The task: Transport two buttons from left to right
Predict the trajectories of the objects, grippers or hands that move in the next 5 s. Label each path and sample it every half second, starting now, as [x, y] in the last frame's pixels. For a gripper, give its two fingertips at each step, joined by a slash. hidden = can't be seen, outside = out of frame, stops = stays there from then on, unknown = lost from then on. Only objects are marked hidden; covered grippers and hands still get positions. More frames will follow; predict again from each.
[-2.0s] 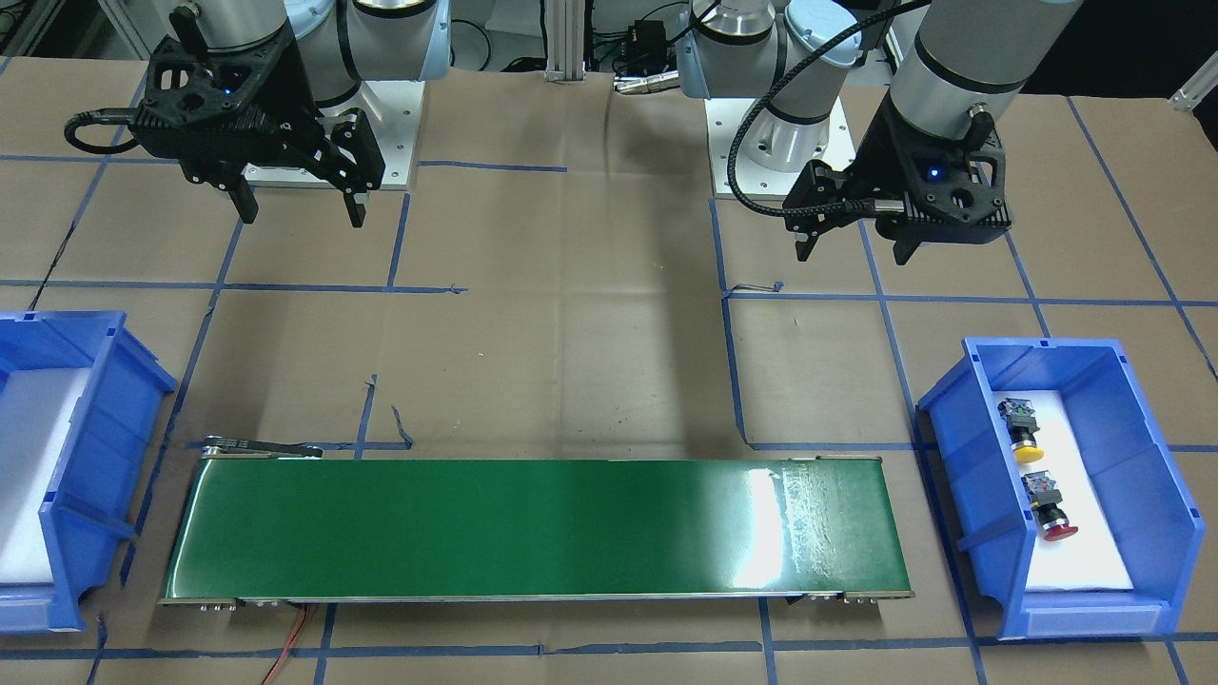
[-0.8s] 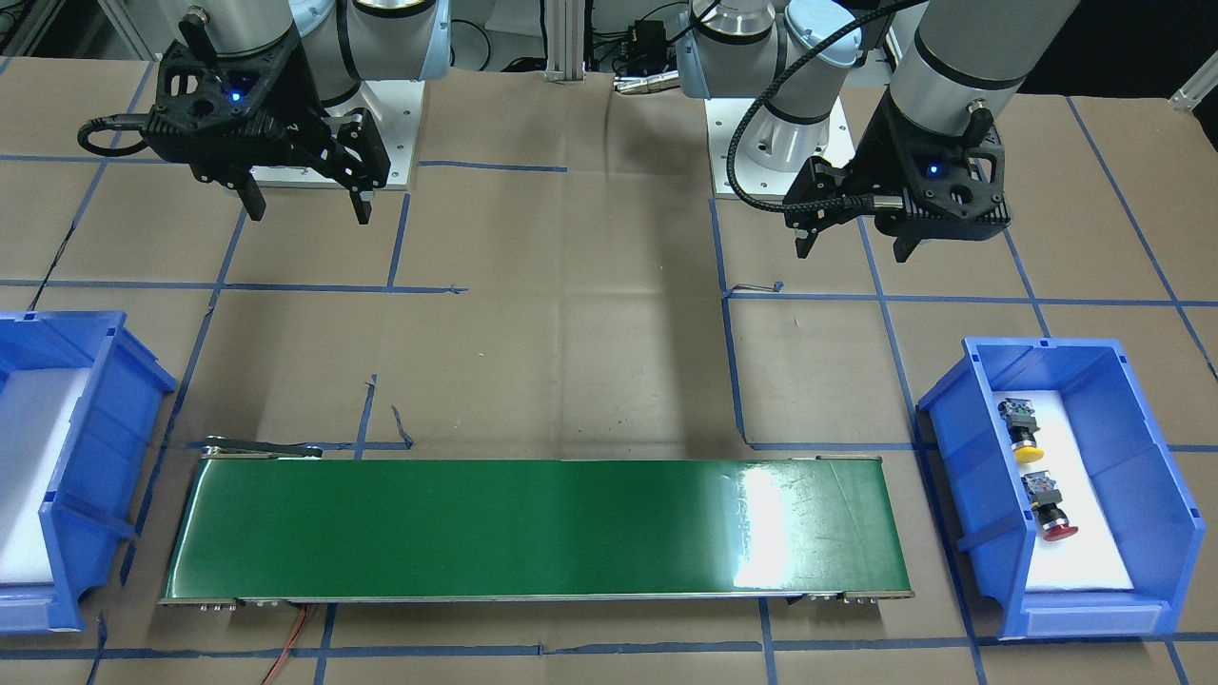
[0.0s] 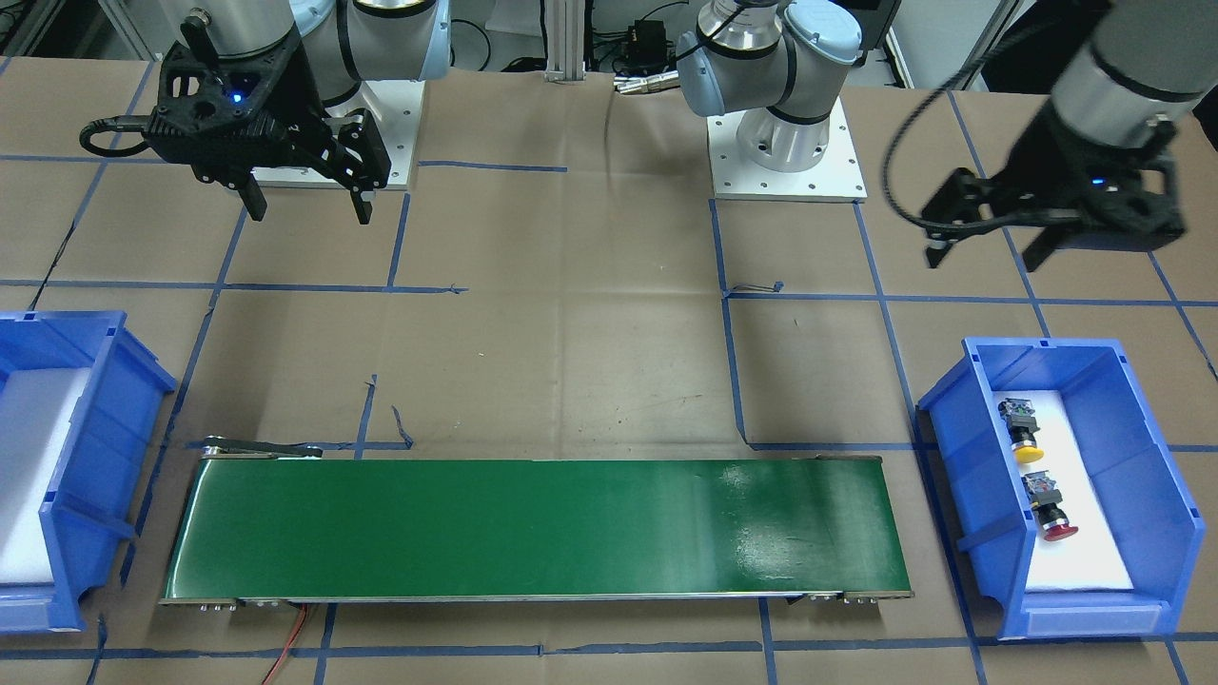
yellow push button: [1022, 430] [1022, 430] [1022, 430] [1022, 430] [1022, 430] [1022, 430] [1022, 430] [1022, 430] [1055, 411] [1098, 386] [1127, 369]
robot's left gripper: [1021, 266]/[934, 262] [1139, 268]/[1057, 264] [1167, 321]/[1088, 319] [1157, 376]/[1081, 374] [1109, 410]/[1039, 409] [1069, 424]/[1003, 423] [1056, 430]/[993, 429] [1044, 432]/[991, 432] [1033, 435]/[1006, 435] [1080, 406]/[1050, 407] [1141, 372]/[1108, 373]

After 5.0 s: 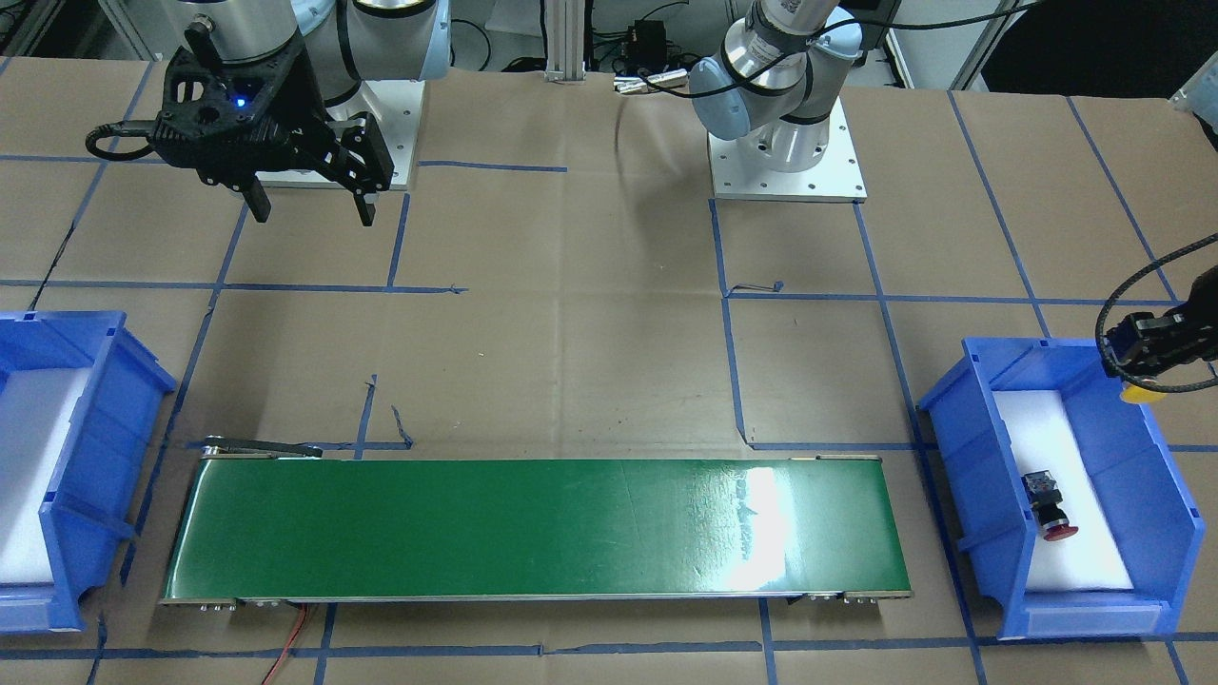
yellow push button: [1136, 363] [1034, 421] [932, 479] [872, 500] [818, 516] [801, 521] [790, 523] [771, 522] [752, 521] [733, 522] [712, 523]
robot's left gripper: [1138, 372]/[1106, 373] [1097, 424]/[1061, 427] [946, 478]/[909, 481] [850, 512]/[816, 514] [824, 520]/[792, 521] [819, 522]/[787, 524] [844, 524]/[779, 527] [884, 494]/[802, 499] [924, 430]/[835, 435] [995, 418]/[904, 422] [1140, 409]/[1051, 409]

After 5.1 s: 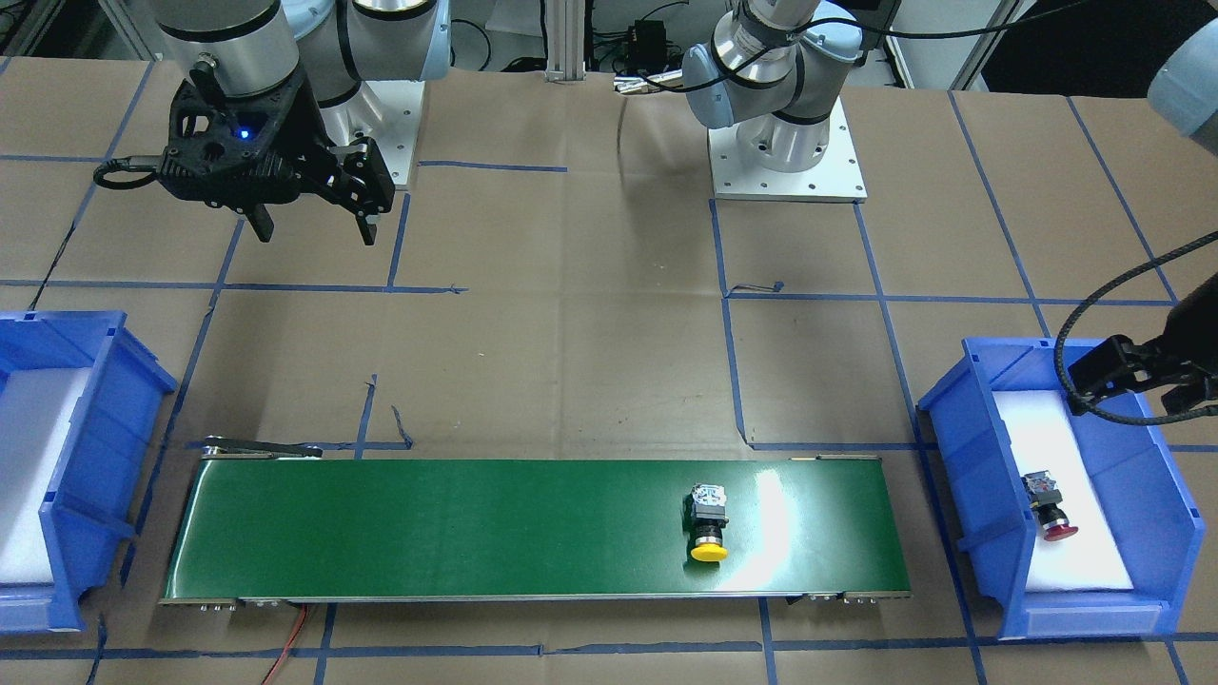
yellow push button: [708, 523] [687, 523] [668, 523] [649, 523] [630, 523] [609, 523] [588, 523] [567, 523] [548, 523] [529, 523] [508, 523]
red push button: [1049, 506] [1049, 506] [1049, 506] [1049, 506] [1049, 506] [1065, 494] [1085, 480] [1105, 464] [1121, 441] [1136, 419] [1024, 429]
robot's left gripper: [1160, 408]/[1072, 407] [1180, 423]/[1098, 421] [1144, 467]/[1067, 466] [1109, 492]/[1038, 491] [1084, 506]/[1016, 505] [1068, 514]/[1021, 515] [1066, 514]/[1036, 515] [1114, 470]/[1081, 471] [1176, 410]/[1138, 411] [1134, 427]/[1097, 429] [1006, 443]/[967, 447]
robot's right gripper: [369, 240]/[274, 236] [372, 251]/[279, 247] [371, 280]/[277, 277] [374, 339]/[282, 336] [374, 373]/[283, 370] [373, 383]/[282, 380] [374, 393]/[283, 389] [377, 397]/[287, 393] [384, 420]/[296, 417] [391, 447]/[305, 444] [393, 452]/[309, 449]

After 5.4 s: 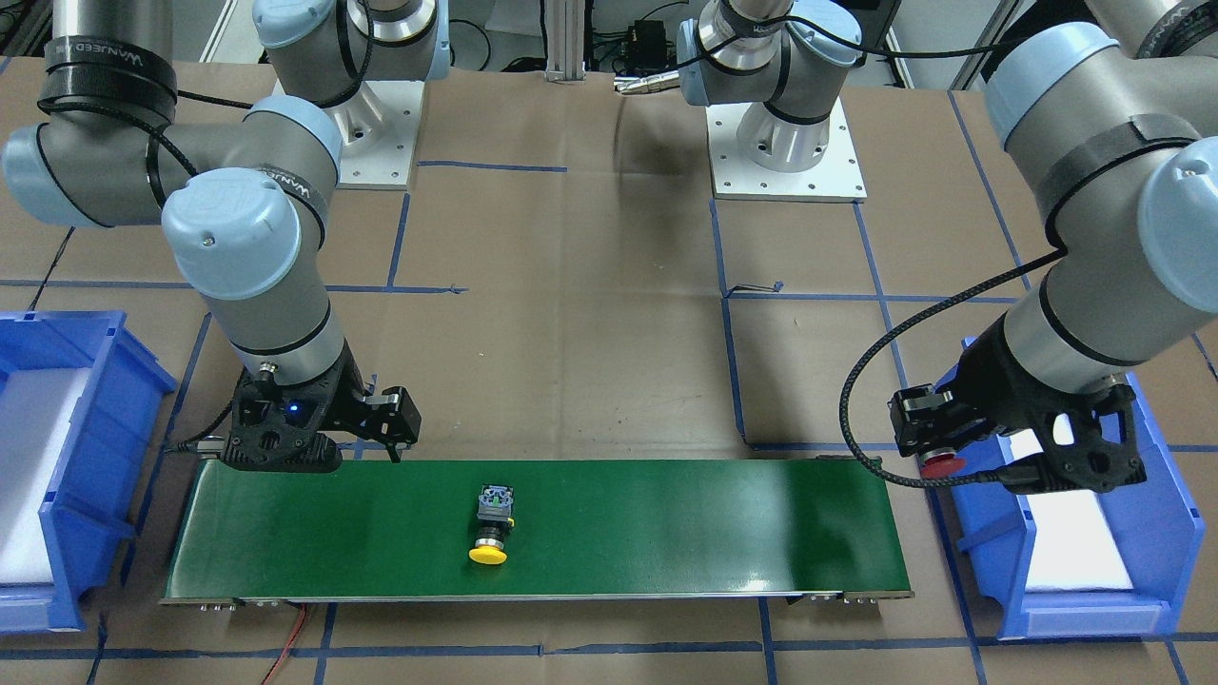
yellow push button: [491, 523] [471, 523] [450, 523] [430, 523] [409, 524] [389, 525] [368, 525] [348, 525] [327, 524] [256, 514] [67, 489]
red push button: [933, 438] [900, 462] [867, 486] [834, 510] [826, 513] [819, 515] [801, 516] [781, 516] [761, 516] [742, 516] [723, 517]
robot's left gripper: [941, 443]/[903, 446] [900, 467]/[864, 470] [860, 498]/[826, 499] [846, 517]/[812, 518] [842, 521]/[809, 521] [843, 524]/[805, 524] [882, 518]/[803, 519] [915, 443]/[828, 444] [893, 330]/[802, 327] [879, 282]/[790, 279] [879, 279]/[792, 276]
robot's right gripper: [394, 454]/[310, 451] [394, 463]/[310, 460] [393, 476]/[309, 473] [393, 491]/[310, 487] [393, 501]/[311, 497] [397, 505]/[317, 501] [397, 506]/[318, 501] [381, 511]/[302, 504] [358, 506]/[318, 502] [318, 501]/[281, 498] [140, 482]/[97, 480]

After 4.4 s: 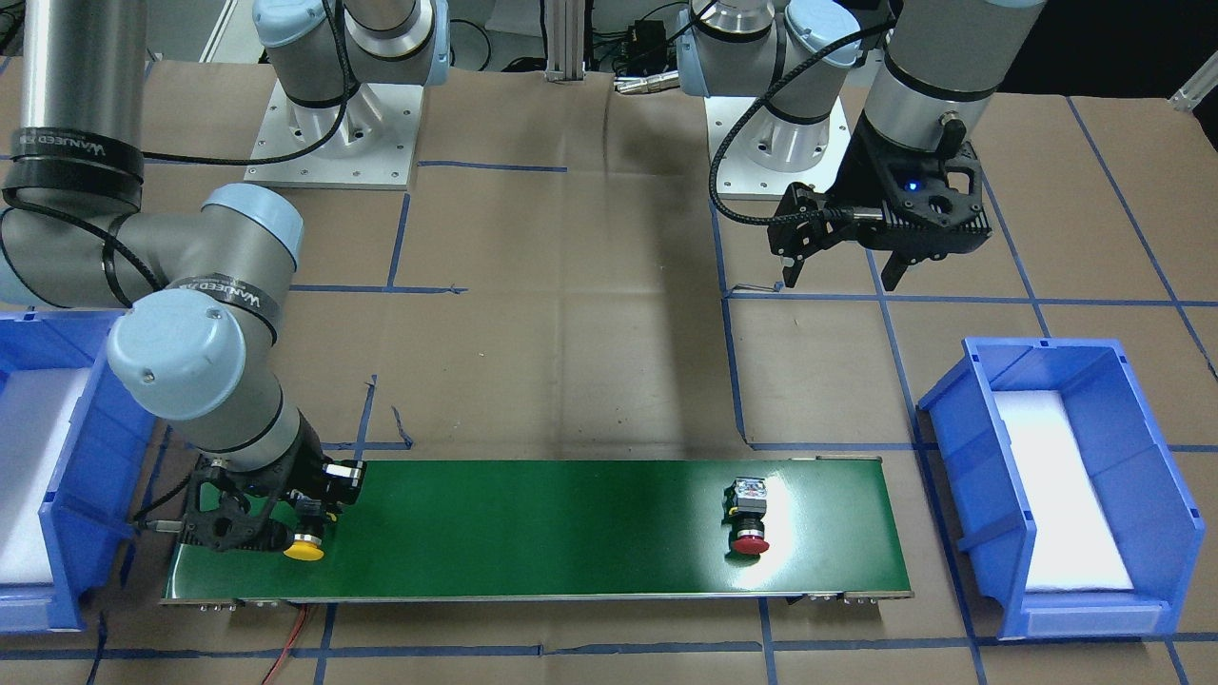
yellow push button: [310, 521] [121, 496] [27, 483] hidden hidden [29, 421] [42, 425] stops
red push button: [748, 516] [729, 517] [710, 518] [691, 518] [673, 518] [655, 518] [637, 518] [619, 518] [599, 518] [580, 518] [560, 518]
robot's right gripper: [337, 502]/[302, 499] [216, 495]/[176, 492] outside outside [31, 397]/outside [70, 407]/[36, 410] [79, 407]/[46, 410] [72, 411]/[16, 416] [61, 414]/outside [14, 397]/outside [50, 394]/outside

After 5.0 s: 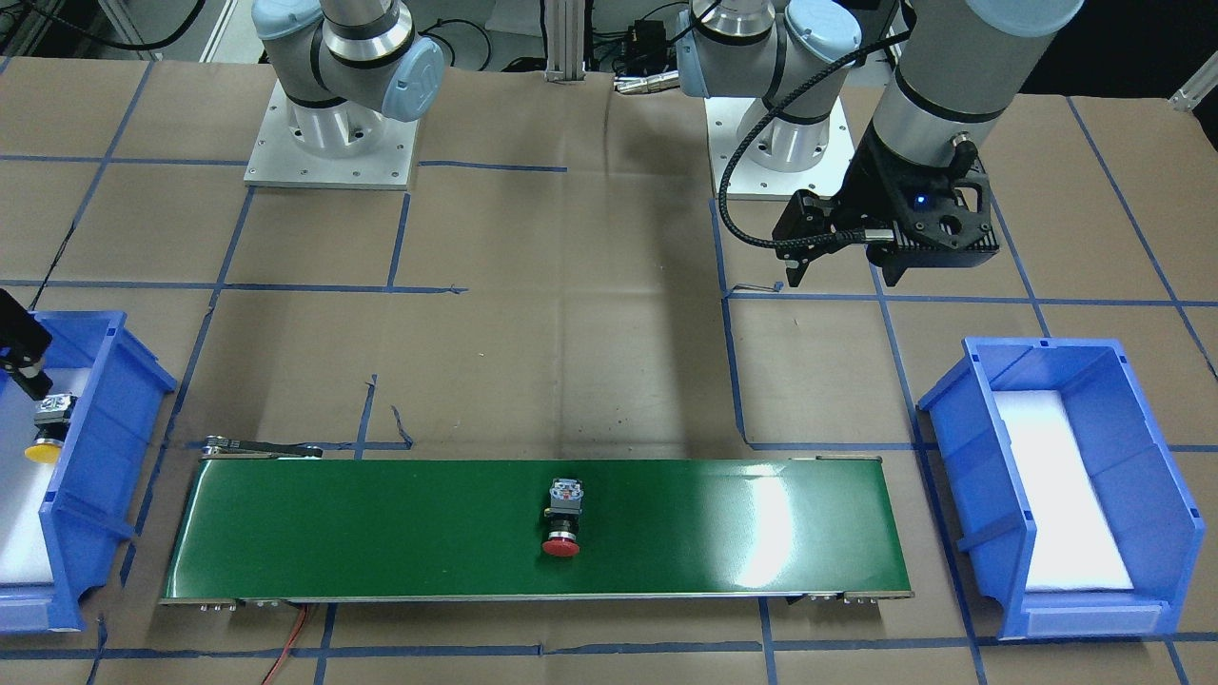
red push button: [561, 518] [544, 518] [526, 518] [508, 518] [491, 518] [473, 518] [455, 518] [437, 518] [418, 518] [398, 518] [378, 519]
robot's right gripper: [39, 393]/outside [161, 402]/[59, 401] [249, 386]/[146, 385] [291, 371]/[192, 371] [301, 370]/[204, 371] [312, 388]/[218, 390] [329, 424]/[239, 428] [343, 449]/[256, 452] [351, 457]/[267, 458] [367, 465]/[286, 464] [385, 482]/[306, 478]

